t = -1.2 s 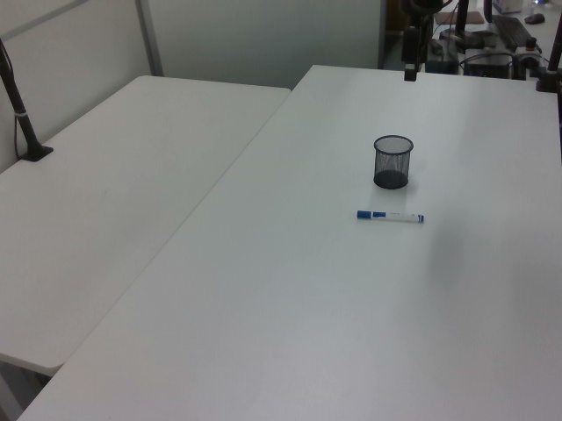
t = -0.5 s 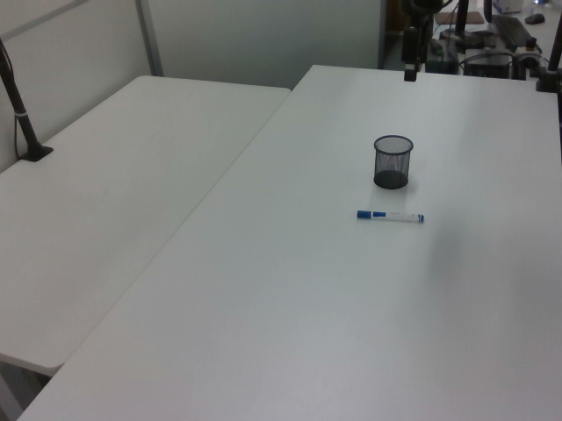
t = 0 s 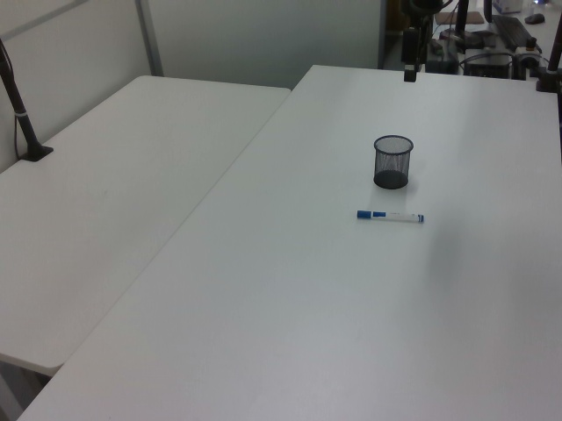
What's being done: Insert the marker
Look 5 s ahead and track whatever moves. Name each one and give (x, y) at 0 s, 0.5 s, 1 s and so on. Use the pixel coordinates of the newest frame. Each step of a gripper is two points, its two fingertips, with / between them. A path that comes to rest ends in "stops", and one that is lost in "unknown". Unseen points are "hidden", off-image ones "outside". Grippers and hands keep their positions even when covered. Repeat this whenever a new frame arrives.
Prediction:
blue and white marker: (390, 217) (390, 217) (390, 217) (390, 217) (390, 217) (390, 217) (390, 217) (390, 218) (382, 205) (378, 158) (378, 116)
gripper: (420, 64)/(410, 81) (417, 75)/(408, 92) (399, 114)/(396, 133) (386, 165)/(385, 185) (376, 193)/(373, 210) (369, 209)/(367, 221) (369, 213)/(367, 223) (368, 217)/(367, 222) (361, 207)/(360, 212) (356, 154)/(354, 158) (357, 99)/(355, 102)

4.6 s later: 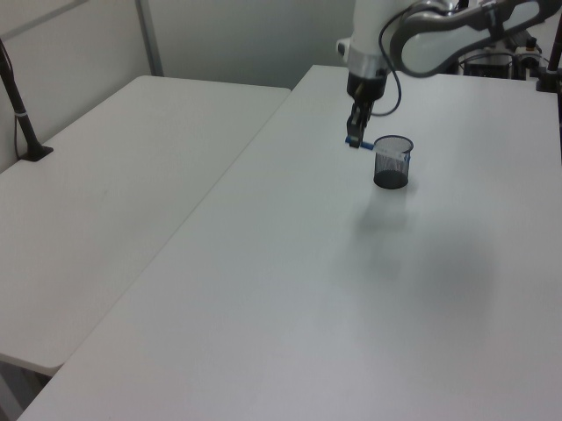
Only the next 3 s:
blue and white marker: (378, 149) (378, 109) (376, 119) (385, 135) (392, 155) stops
gripper: (357, 145)/(355, 149) (360, 96)/(357, 99) (359, 105)/(356, 108) (371, 122)/(368, 125) (378, 106)/(365, 120) (378, 100)/(365, 120) (401, 80)/(389, 100)

